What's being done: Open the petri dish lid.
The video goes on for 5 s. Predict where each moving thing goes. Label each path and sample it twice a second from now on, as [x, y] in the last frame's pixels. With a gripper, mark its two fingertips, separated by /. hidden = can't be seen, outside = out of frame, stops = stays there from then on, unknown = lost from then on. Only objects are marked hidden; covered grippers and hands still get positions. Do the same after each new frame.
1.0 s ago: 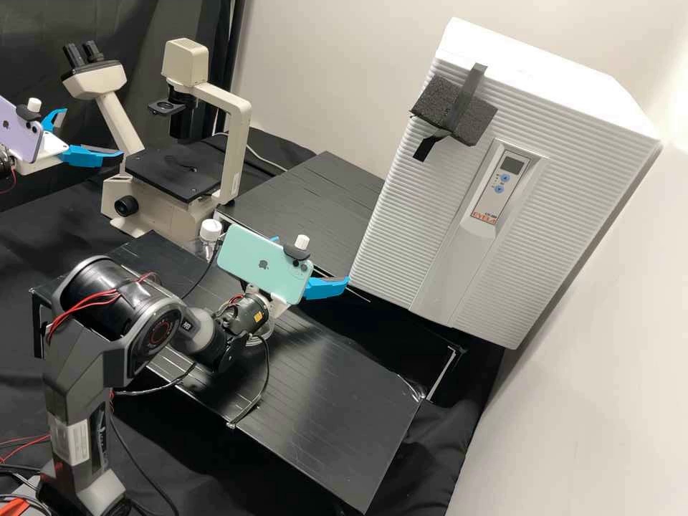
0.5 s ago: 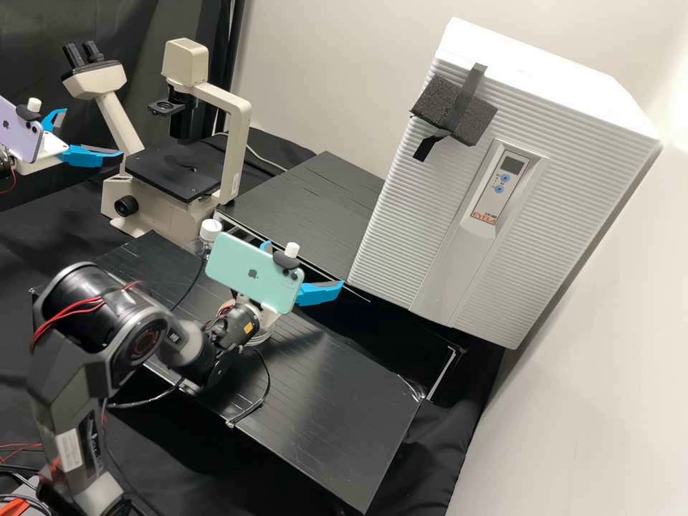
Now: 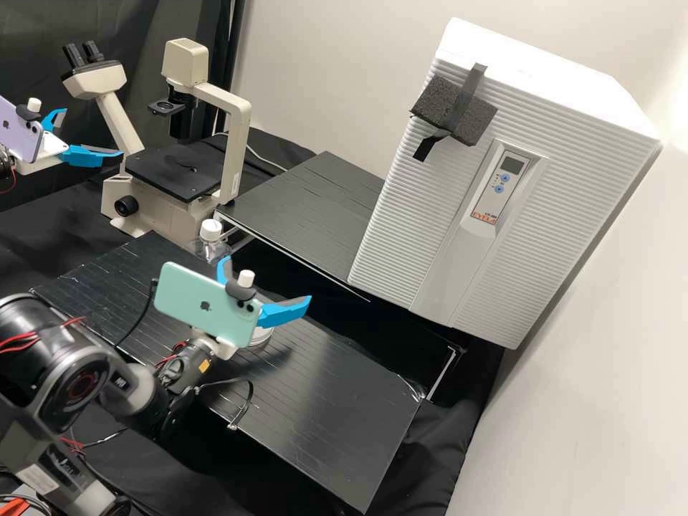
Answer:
clear petri dish lid: [246, 320] [246, 320] [246, 320] [246, 320] [246, 320] [246, 320] [246, 320] [246, 320] [250, 320] [273, 326] [315, 359]
robot's right gripper: [301, 306]/[223, 268] [282, 293]/[199, 263] [303, 315]/[224, 279] [291, 308]/[208, 279] [293, 324]/[211, 293] [288, 321]/[218, 296] [287, 323]/[217, 298] [287, 323]/[217, 298] [289, 325]/[220, 295] [310, 339]/[245, 297] [348, 390]/[299, 328]

